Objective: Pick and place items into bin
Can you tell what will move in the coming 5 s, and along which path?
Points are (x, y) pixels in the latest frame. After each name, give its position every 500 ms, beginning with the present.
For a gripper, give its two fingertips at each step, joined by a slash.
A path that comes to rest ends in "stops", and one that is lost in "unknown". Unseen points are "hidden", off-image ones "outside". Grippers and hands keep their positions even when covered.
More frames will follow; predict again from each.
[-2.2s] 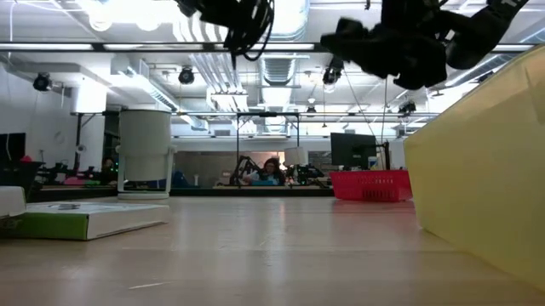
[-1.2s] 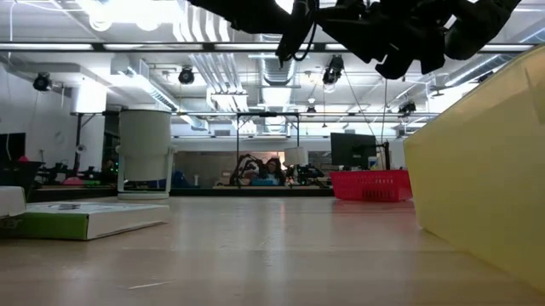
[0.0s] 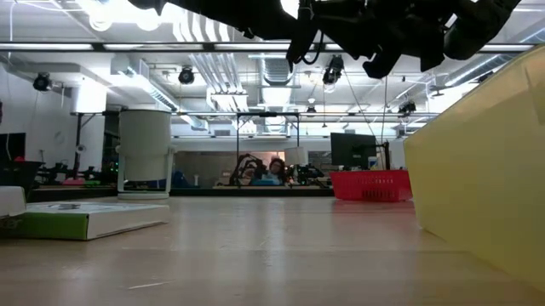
coiled black cable: (305, 31) (304, 32) (304, 38) (319, 36) (398, 27) (508, 38) hidden hidden hidden hidden hidden
robot's left gripper: (304, 30)/(304, 30) (304, 31)/(304, 31) (292, 35)/(297, 37) (256, 39)/(260, 41) (246, 47)/(250, 50) (245, 50)/(248, 54) stops
robot's right gripper: (312, 21)/(307, 10) (310, 15)/(309, 12) (306, 19)/(306, 19) (312, 32)/(311, 32) outside outside outside outside outside outside (471, 11)/(425, 22)

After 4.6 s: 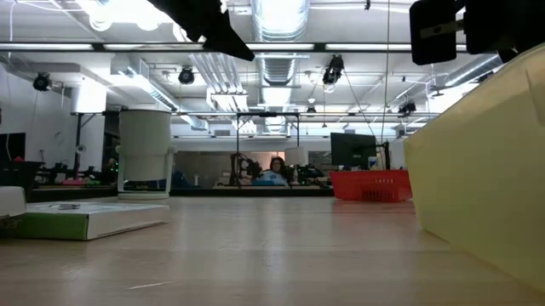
robot's left gripper: (245, 51)/(248, 54) (245, 51)/(248, 54) (237, 67)/(239, 66) (219, 67)/(220, 53) (203, 68)/(205, 49) (198, 99)/(199, 88) (138, 132)/(136, 124) (37, 127)/(9, 116) outside outside outside
robot's right gripper: outside (408, 38)/(382, 40) (356, 60)/(350, 56) (350, 74)/(345, 69) (342, 85)/(340, 81) stops

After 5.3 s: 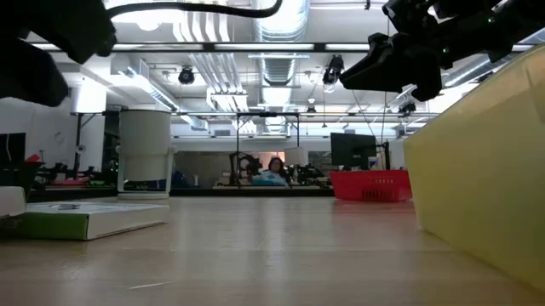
flat white box: (5, 202) (5, 202) (9, 205) (12, 206) (19, 208) (25, 211) (28, 217) (29, 225) (26, 187) (22, 139) (17, 91)
green and white Acer box: (79, 218) (79, 218) (82, 218) (89, 218) (105, 216) (113, 215) (115, 215) stops

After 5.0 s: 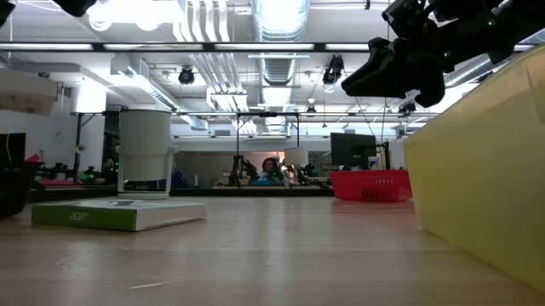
flat white box: (17, 91) (10, 102) (7, 138) hidden hidden hidden hidden hidden hidden hidden hidden
robot's left gripper: outside outside outside outside outside outside (63, 113)/(64, 107) (103, 152)/(91, 147) (76, 176)/(60, 173) (87, 180)/(70, 180) (84, 202)/(67, 205)

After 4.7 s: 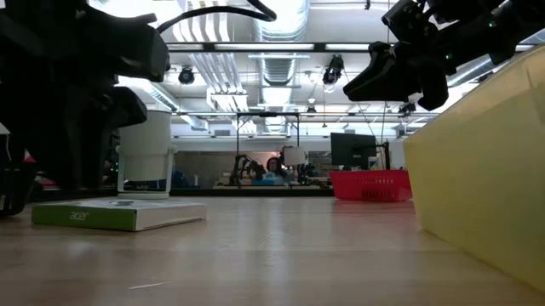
green and white Acer box: (119, 214) (120, 214) (118, 200) (100, 153) (56, 120) (14, 132) (9, 152) hidden hidden hidden hidden
robot's left gripper: (91, 181)/(74, 181) (82, 213)/(65, 217) (73, 218)/(72, 218) (108, 124)/(108, 124) (23, 92)/(23, 92) outside outside outside outside (141, 90)/(140, 89) (210, 64)/(209, 62)

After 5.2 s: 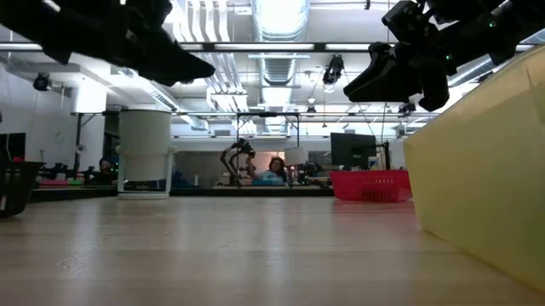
robot's left gripper: (212, 68)/(211, 66) (208, 85)/(206, 84) (165, 79)/(164, 79) (146, 91)/(146, 91) (140, 93)/(140, 93) (139, 95)/(139, 95) (135, 103)/(135, 103) (133, 95)/(133, 95) (127, 87)/(126, 87) stops
robot's right gripper: (347, 99)/(343, 94) (347, 99)/(343, 95) (348, 100)/(344, 96) (341, 78)/(339, 78) (381, 74)/(379, 76) (409, 71)/(409, 71) (414, 81)/(414, 81) (411, 94)/(411, 94) (418, 92)/(418, 92) (423, 86)/(423, 86) (423, 86)/(423, 86)

